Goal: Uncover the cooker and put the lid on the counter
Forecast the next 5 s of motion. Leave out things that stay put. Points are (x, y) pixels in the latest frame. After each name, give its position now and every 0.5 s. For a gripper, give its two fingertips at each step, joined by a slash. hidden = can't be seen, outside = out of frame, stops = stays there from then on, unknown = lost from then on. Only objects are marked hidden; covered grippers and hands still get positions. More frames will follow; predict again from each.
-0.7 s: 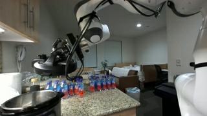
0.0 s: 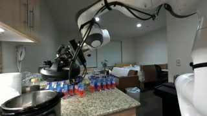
black cooker lid: (60, 72) (72, 71) (84, 71) (90, 78) (96, 84) (98, 88) (100, 92) (102, 94) (103, 96) (105, 98) (103, 99)
gripper: (56, 60)/(55, 60) (67, 62)/(67, 61) (82, 63)/(81, 62) (86, 71)/(86, 70) (94, 77)/(94, 76) (102, 79)/(101, 78) (99, 83)/(99, 82) (101, 89)/(101, 88) (99, 89)/(99, 88) (101, 91)/(99, 87) (105, 91)/(100, 84)

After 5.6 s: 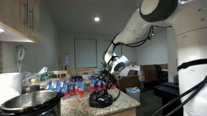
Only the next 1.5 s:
gripper: (103, 90)/(97, 83) (111, 72)/(104, 66) (119, 63)/(110, 59) (117, 66)/(107, 64)

